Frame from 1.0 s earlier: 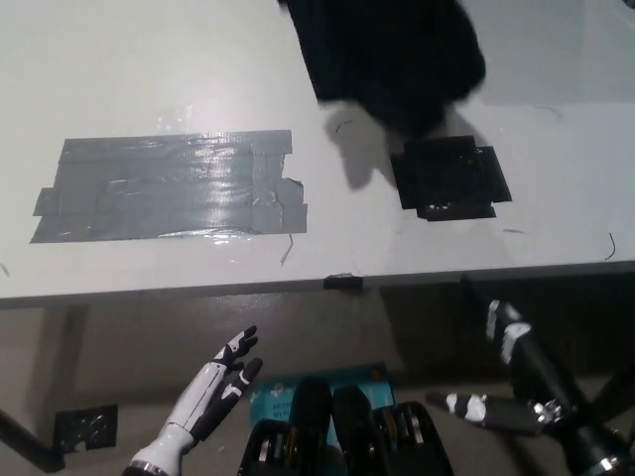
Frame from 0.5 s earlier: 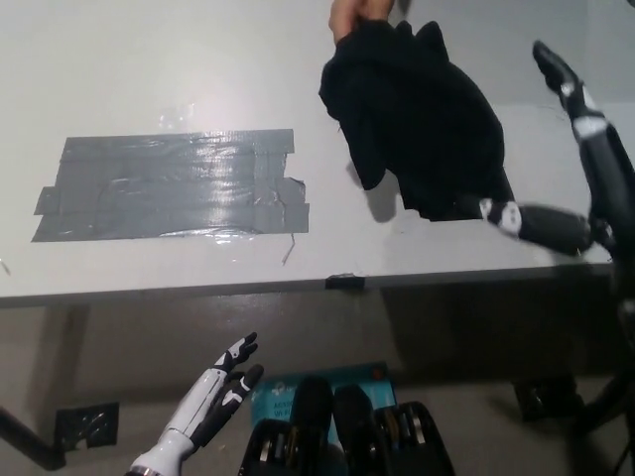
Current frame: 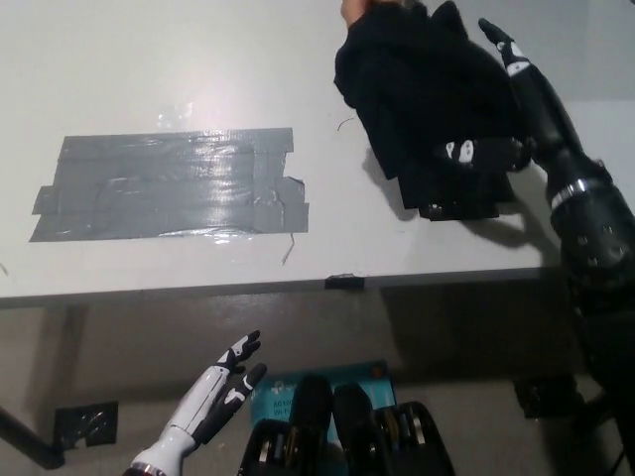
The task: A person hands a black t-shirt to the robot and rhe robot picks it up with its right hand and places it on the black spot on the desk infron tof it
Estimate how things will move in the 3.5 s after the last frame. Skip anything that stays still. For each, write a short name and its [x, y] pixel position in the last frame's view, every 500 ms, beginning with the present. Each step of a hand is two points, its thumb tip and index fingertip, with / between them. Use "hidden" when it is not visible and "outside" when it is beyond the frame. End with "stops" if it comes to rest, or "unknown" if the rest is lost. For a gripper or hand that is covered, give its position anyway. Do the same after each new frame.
black t-shirt: [426, 91] [431, 81] [458, 113] [466, 84] [423, 158] [421, 162] [417, 166] [417, 166]
right robot hand: [435, 151]/[481, 21] [426, 124]/[443, 3] [440, 137]/[472, 34] [456, 112]/[488, 5] [419, 197]/[443, 94] [418, 201]/[439, 101] [474, 201]/[501, 96] [505, 196]/[552, 69]
human hand: [383, 12]/[354, 30] [389, 8]/[360, 30] [425, 30]/[384, 55] outside outside outside outside outside

